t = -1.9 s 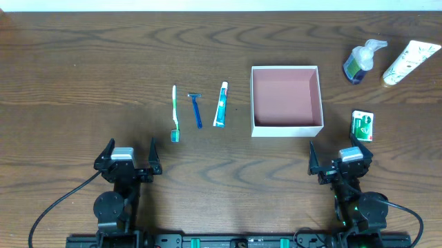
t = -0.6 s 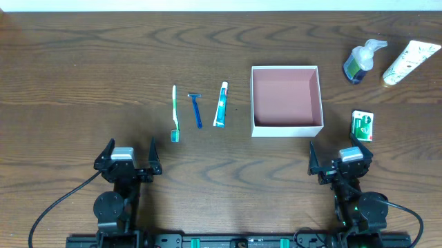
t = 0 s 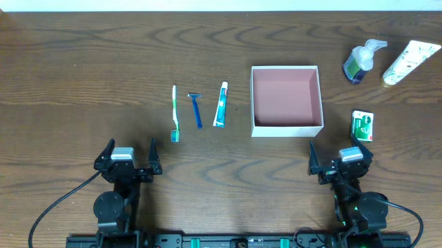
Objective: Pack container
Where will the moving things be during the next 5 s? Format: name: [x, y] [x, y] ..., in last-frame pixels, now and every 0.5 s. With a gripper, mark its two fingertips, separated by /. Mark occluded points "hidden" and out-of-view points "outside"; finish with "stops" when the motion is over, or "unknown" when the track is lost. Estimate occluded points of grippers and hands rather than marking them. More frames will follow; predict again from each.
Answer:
robot's right gripper: [311, 142]/[349, 135] [311, 141]/[350, 133] [306, 145]/[348, 128] [325, 119]/[374, 99] [317, 72]/[353, 73] [399, 30]/[425, 59] outside/[438, 68] [435, 19]/[423, 60] [441, 28]/[429, 68] [434, 41]/[427, 78] [429, 50]/[425, 76]

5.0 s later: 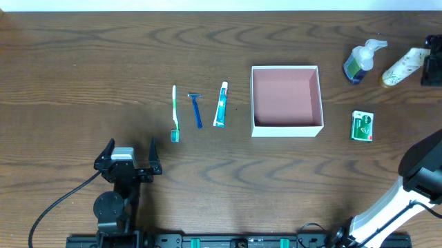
white lotion tube with leaf print: [407, 66] [405, 72] [403, 70] [419, 15] [323, 40] [276, 65] [272, 72] [266, 77] stops
robot's right gripper: [429, 50]/[425, 76] [427, 62]/[427, 66] [426, 61]/[426, 61] outside [344, 29]/[344, 29] [289, 44]/[289, 44] [284, 49]/[284, 49] [273, 57]/[273, 57] [271, 56]/[278, 58] [259, 40]/[288, 49] outside/[379, 15]

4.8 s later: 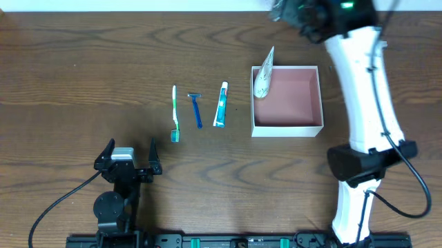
clear pump bottle of blue soap: [360, 62] [360, 62] [360, 62] [360, 62] [360, 62] [360, 62] [360, 61] [360, 60] [355, 56] [342, 49] [329, 42]
robot's right gripper: [291, 0]/[329, 16] [377, 6]/[396, 41] [383, 18]/[389, 52] [373, 26]/[379, 58] [369, 30]/[374, 62] [365, 37]/[369, 61] [368, 35]/[371, 55] [369, 37]/[372, 53] [367, 38]/[370, 48] [363, 29]/[366, 39] [344, 24]/[350, 33]

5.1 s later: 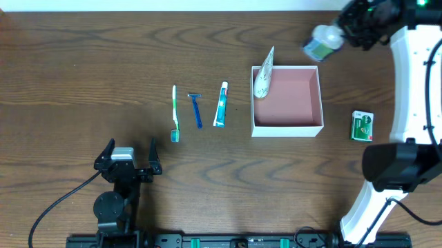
clear pump bottle of blue soap: [326, 41] [315, 54] [304, 66] [295, 70] [292, 75] [291, 78] [290, 78] [288, 79] stops
robot's right gripper: [334, 22]/[340, 31] [303, 40]/[312, 46] [303, 47]/[312, 53] [294, 50]/[304, 56] [291, 55]/[300, 60] [290, 57]/[299, 62] [288, 58]/[297, 63] [285, 58]/[297, 64] [281, 53]/[301, 65] [357, 36]/[390, 64] [374, 92]/[414, 106]

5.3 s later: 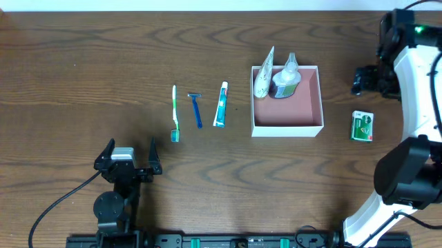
green and white soap box: [362, 126] [362, 126] [362, 126] [361, 127] [359, 128] [354, 100] [317, 79] [314, 83] [300, 97] [285, 115] [285, 121]
robot's right gripper: [358, 94]/[396, 99] [348, 114]/[382, 118] [341, 125]/[373, 129] [345, 126]/[367, 128] [349, 127]/[365, 129] [347, 98]/[363, 101] [305, 80]/[321, 80] [303, 81]/[320, 81] [300, 89]/[318, 90] [299, 88]/[319, 89] [339, 68]/[372, 78]

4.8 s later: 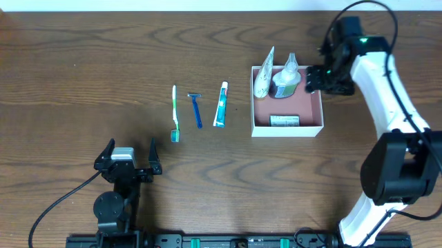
robot's left gripper: [114, 139]/[151, 139] [114, 139]/[151, 139] [114, 139]/[151, 139] [114, 138]/[151, 139] [119, 129]/[159, 135] [132, 116]/[168, 127] [152, 99]/[182, 109] [142, 83]/[175, 88] [149, 93]/[180, 94] [154, 104]/[183, 104] [155, 111]/[184, 110]
robot's right gripper: [310, 86]/[336, 89] [380, 71]/[405, 96] [384, 81]/[400, 112] stops

